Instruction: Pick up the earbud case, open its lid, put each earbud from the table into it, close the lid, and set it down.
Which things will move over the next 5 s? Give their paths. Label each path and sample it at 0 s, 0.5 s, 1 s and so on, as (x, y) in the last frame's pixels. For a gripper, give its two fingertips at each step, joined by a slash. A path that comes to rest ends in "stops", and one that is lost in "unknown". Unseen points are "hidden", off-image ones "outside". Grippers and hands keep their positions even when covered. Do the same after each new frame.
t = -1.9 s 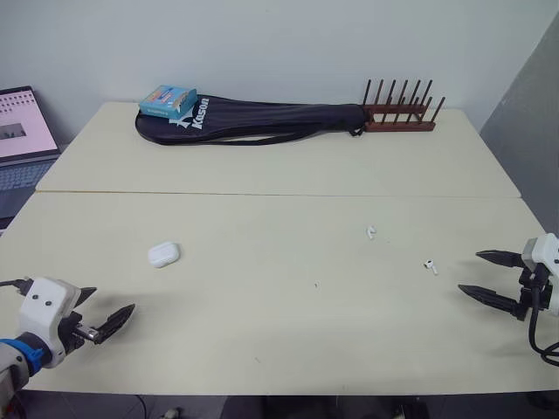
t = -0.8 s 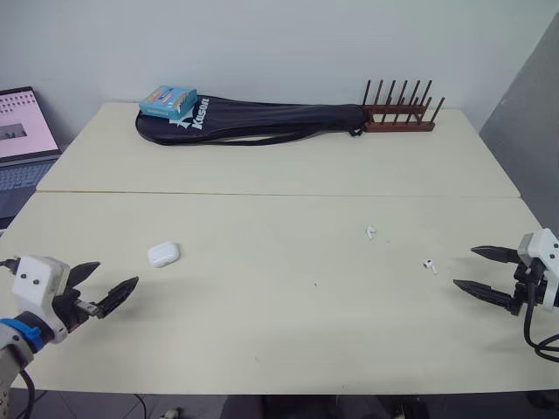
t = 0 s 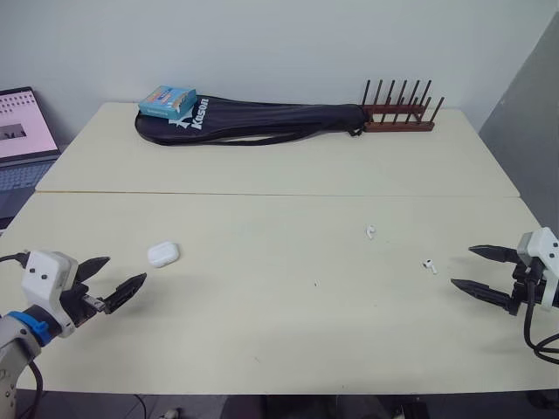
white earbud case: (163, 254) (163, 254) (163, 254) (163, 254) (165, 253) (167, 252) (169, 251) (171, 250) (172, 250) (171, 250) (259, 263)
left gripper: (110, 258)/(147, 273) (108, 275)/(144, 288) (112, 279)/(149, 289) (116, 283)/(154, 290) (125, 285)/(164, 285) (137, 287)/(178, 276) (144, 277)/(184, 266) (148, 265)/(189, 255) (153, 255)/(191, 247) (157, 253)/(186, 247) (248, 256)/(270, 273)
right gripper: (468, 249)/(450, 279) (462, 251)/(446, 283) (461, 248)/(446, 281) (459, 246)/(446, 280) (445, 238)/(435, 275) (423, 227)/(415, 268) (413, 225)/(408, 267) (407, 224)/(404, 267) (402, 224)/(400, 268) (402, 230)/(399, 273) (384, 244)/(378, 280)

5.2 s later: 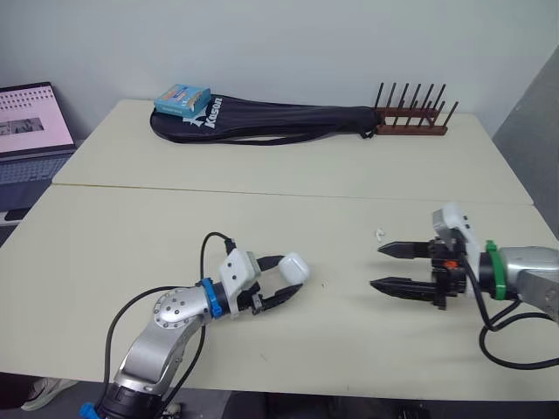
white earbud case: (293, 269) (323, 273) (328, 273) (328, 271) (341, 267) (337, 272) (337, 272) (333, 275) (324, 268) (335, 272) (335, 274)
left gripper: (285, 257)/(303, 284) (318, 256)/(328, 292) (322, 257)/(329, 296) (319, 253)/(331, 300) (309, 252)/(316, 295) (326, 247)/(331, 289) (329, 264)/(335, 281) (321, 267)/(329, 284) (316, 264)/(324, 278) (325, 268)/(335, 284) (324, 272)/(334, 288)
right gripper: (377, 250)/(369, 283) (336, 268)/(327, 289) (327, 273)/(317, 289) (329, 270)/(319, 285) (346, 259)/(337, 279) (341, 264)/(335, 285) (340, 264)/(335, 285) (351, 256)/(352, 292) (349, 243)/(352, 285) (332, 242)/(332, 281) (342, 235)/(343, 275)

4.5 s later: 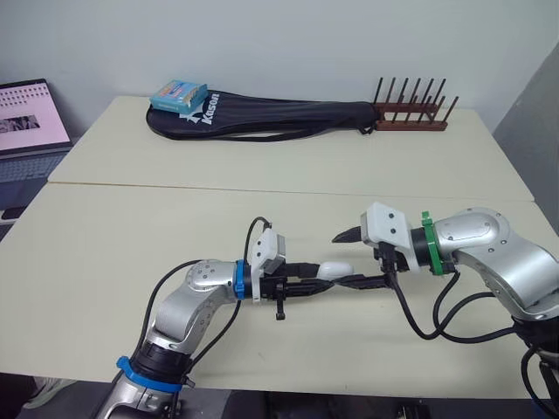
white earbud case: (335, 272) (335, 274) (335, 276) (309, 253) (289, 235) (283, 231) (281, 231) (280, 232) (281, 235) (282, 242) (281, 251)
white earbud: hidden hidden (379, 232) (378, 233) (375, 233) hidden hidden hidden hidden hidden (432, 333)
left gripper: (325, 268)/(335, 284) (324, 272)/(334, 288) (324, 276)/(333, 292) (300, 256)/(311, 268) (282, 240)/(293, 248) (276, 237)/(289, 245) (275, 237)/(287, 245) (274, 238)/(286, 246) (274, 241)/(287, 249) (275, 249)/(287, 257) (274, 257)/(287, 266)
right gripper: (332, 242)/(332, 281) (342, 235)/(343, 275) (353, 228)/(354, 268) (418, 247)/(408, 284) (474, 276)/(453, 310) (455, 263)/(430, 289) (417, 240)/(390, 257) (384, 222)/(358, 231) (376, 231)/(364, 235) (390, 268)/(387, 276) (420, 329)/(426, 341)

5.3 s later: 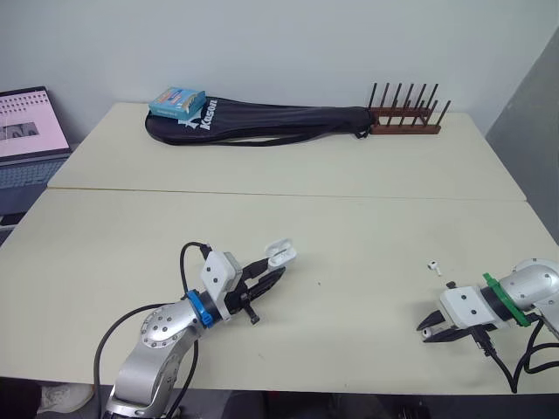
white earbud case: (280, 253) (281, 254) (283, 256) (285, 258) (287, 259) (296, 249) (305, 239) (307, 231) stops
white earbud: (428, 333) (431, 334) (429, 333) (427, 332) (425, 331) (374, 282) (322, 233) (301, 229) (303, 228) (301, 231) (302, 234)
left gripper: (273, 259)/(286, 268) (274, 260)/(286, 269) (276, 262)/(288, 270) (278, 263)/(290, 272) (279, 264)/(292, 273) (289, 255)/(302, 264) (298, 245)/(312, 254) (300, 238)/(313, 248) (300, 237)/(314, 246) (300, 238)/(313, 248) (300, 234)/(314, 243)
right gripper: (417, 330)/(423, 341) (410, 315)/(425, 346) (414, 318)/(425, 343) (419, 322)/(425, 340) (424, 325)/(425, 338) (372, 276)/(370, 288) (321, 227)/(315, 238) (300, 223)/(293, 234) (302, 222)/(295, 232) (300, 225)/(292, 239) (348, 216)/(323, 248)

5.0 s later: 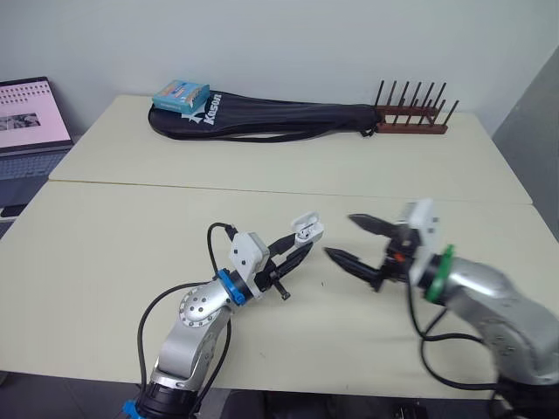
white earbud case: (307, 229) (305, 228) (302, 227) (301, 230) (300, 234) (297, 237) (294, 240) stops
white earbud: (302, 234) (300, 233) (298, 232) (297, 236) (295, 239) (293, 242) (290, 246) stops
white earbud: hidden hidden (437, 269) hidden hidden hidden hidden (459, 326) (457, 325) (454, 325) (449, 314)
left gripper: (300, 234)/(314, 243) (297, 233)/(311, 242) (295, 232)/(308, 241) (293, 235)/(307, 244) (292, 238)/(305, 247) (289, 242)/(302, 251) (286, 245)/(299, 254) (283, 249)/(296, 258) stops
right gripper: (348, 216)/(323, 248) (410, 237)/(383, 266) (472, 258)/(442, 285) (453, 265)/(435, 281) (434, 271)/(427, 278) (436, 287)/(438, 301) (437, 302)/(448, 325) (438, 318)/(459, 348) (446, 311)/(459, 342) (451, 312)/(457, 334) (448, 308)/(451, 320)

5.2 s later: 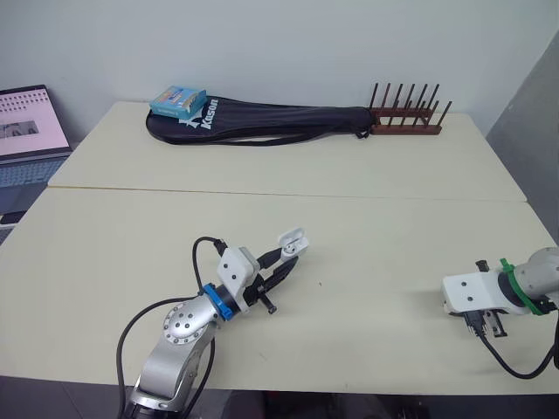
white earbud case: (293, 244) (293, 244) (296, 242) (302, 234) (307, 226) (314, 224) (329, 241) (345, 259) (353, 273) (352, 283) (344, 275)
white earbud: (290, 249) (290, 249) (292, 247) (299, 240) (304, 232) (310, 229) (324, 246) (338, 263) (346, 273) hidden hidden
white earbud: (447, 307) (439, 297) (404, 272) (349, 227) (333, 219) (323, 217) (338, 239) (353, 261) (362, 274) hidden hidden
left gripper: (285, 249)/(299, 258) (284, 249)/(298, 257) (288, 247)/(302, 256) (295, 240)/(309, 248) (300, 232)/(314, 240) (306, 228)/(320, 238) (320, 245)/(333, 257) (333, 261)/(345, 276) (341, 272)/(352, 290) (341, 277)/(352, 293) (337, 273)/(346, 281)
right gripper: (445, 301)/(449, 313) (437, 292)/(441, 303) (402, 267)/(403, 278) (347, 221)/(344, 233) (333, 213)/(327, 224) (326, 209)/(317, 219) (342, 220)/(337, 228) (359, 231)/(356, 237) (366, 248)/(366, 254) (360, 276)/(361, 281) (377, 270)/(377, 274)

